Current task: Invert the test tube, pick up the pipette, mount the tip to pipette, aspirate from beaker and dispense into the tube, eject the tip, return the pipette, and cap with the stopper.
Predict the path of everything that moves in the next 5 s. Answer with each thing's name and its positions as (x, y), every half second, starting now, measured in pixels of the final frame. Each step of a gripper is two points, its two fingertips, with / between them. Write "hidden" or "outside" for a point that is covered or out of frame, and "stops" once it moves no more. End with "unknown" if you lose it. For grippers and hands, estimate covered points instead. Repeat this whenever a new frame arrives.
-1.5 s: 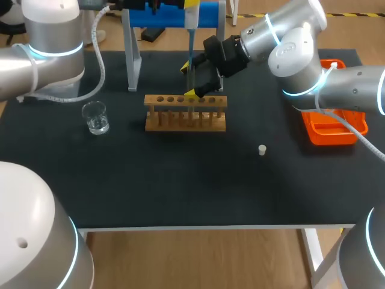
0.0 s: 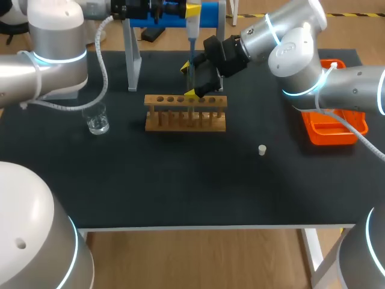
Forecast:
robot's right gripper: (184, 96)/(180, 74) (184, 96)/(180, 74) (184, 96)/(180, 74) (184, 96)/(180, 74) (184, 96)/(180, 74) (184, 96)/(180, 74) (187, 93)/(184, 71) (205, 87)/(201, 64) (224, 56)/(223, 28) (233, 54)/(234, 24) (237, 34)/(241, 5)

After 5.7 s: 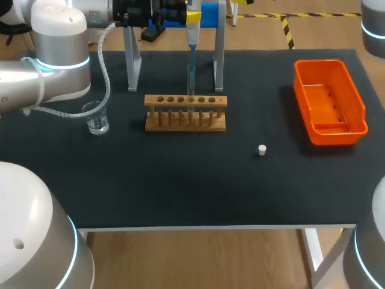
robot's right gripper: outside outside outside outside outside outside outside outside outside (226, 7)/outside (243, 38)/(237, 17)

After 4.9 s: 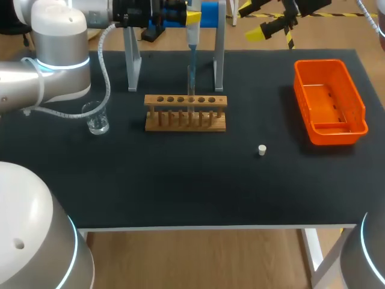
white and blue pipette with tip: (193, 28) (193, 28) (193, 28) (193, 28) (193, 28) (193, 28) (193, 28) (193, 28) (193, 28) (193, 25) (193, 20)
robot's left gripper: (200, 8)/(201, 14) (200, 8)/(201, 14) (200, 8)/(201, 14) (200, 8)/(201, 14) (200, 8)/(201, 14) (200, 8)/(201, 14) (200, 8)/(201, 14) (200, 8)/(201, 14) (200, 8)/(201, 14) (200, 6)/(201, 12) outside/(203, 4)
robot's right gripper: (243, 38)/(237, 17) (243, 37)/(237, 16) (240, 68)/(234, 45) (222, 84)/(218, 61) (202, 96)/(199, 73) (192, 99)/(191, 77) (188, 97)/(187, 75) stops

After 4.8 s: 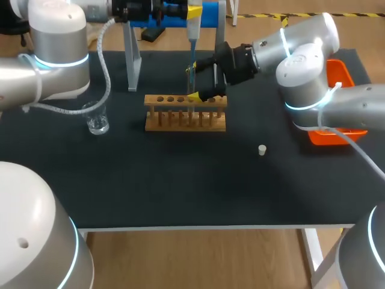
white and blue pipette with tip: (194, 22) (192, 17) (190, 12) (188, 7) (184, 52) (185, 82) (189, 84) stops
robot's left gripper: (201, 2)/(202, 8) outside outside outside (185, 39)/(188, 47) (192, 65)/(194, 72) (195, 65)/(196, 72) stops
robot's right gripper: (187, 97)/(185, 75) (187, 97)/(185, 75) (187, 97)/(185, 75) (187, 97)/(185, 75) (187, 98)/(185, 75) (187, 98)/(185, 75) (187, 98)/(185, 75) (187, 98)/(185, 75) (187, 98)/(185, 75) (187, 98)/(185, 75) (195, 97)/(193, 73)

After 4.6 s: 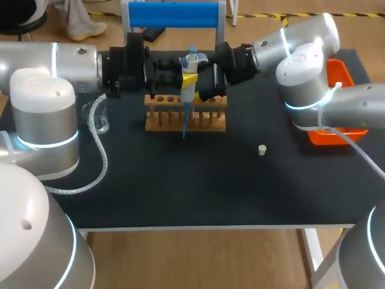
robot's right gripper: (187, 98)/(185, 75) (200, 97)/(198, 73) (231, 96)/(228, 70) (241, 98)/(235, 71) (222, 100)/(214, 76) (205, 102)/(200, 78) (195, 100)/(192, 77) (187, 97)/(184, 75) (180, 94)/(178, 77) (177, 93)/(175, 78) (176, 88)/(175, 81)

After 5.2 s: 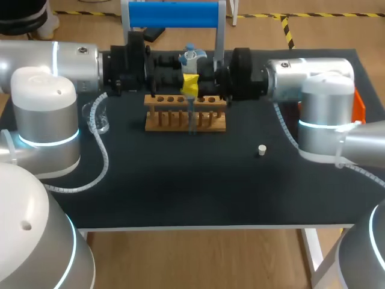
white and blue pipette with tip: (191, 82) (238, 68) (280, 55) (302, 48) (324, 42) (357, 43) (362, 52) (360, 54) stops
robot's left gripper: (196, 65)/(198, 75) (194, 58)/(200, 84) stops
robot's right gripper: (178, 87)/(177, 80) (215, 78)/(213, 72) (274, 62)/(271, 57) (284, 62)/(281, 57) (314, 48)/(309, 42) (350, 46)/(345, 40) (356, 53)/(351, 48) (352, 57)/(348, 51) stops

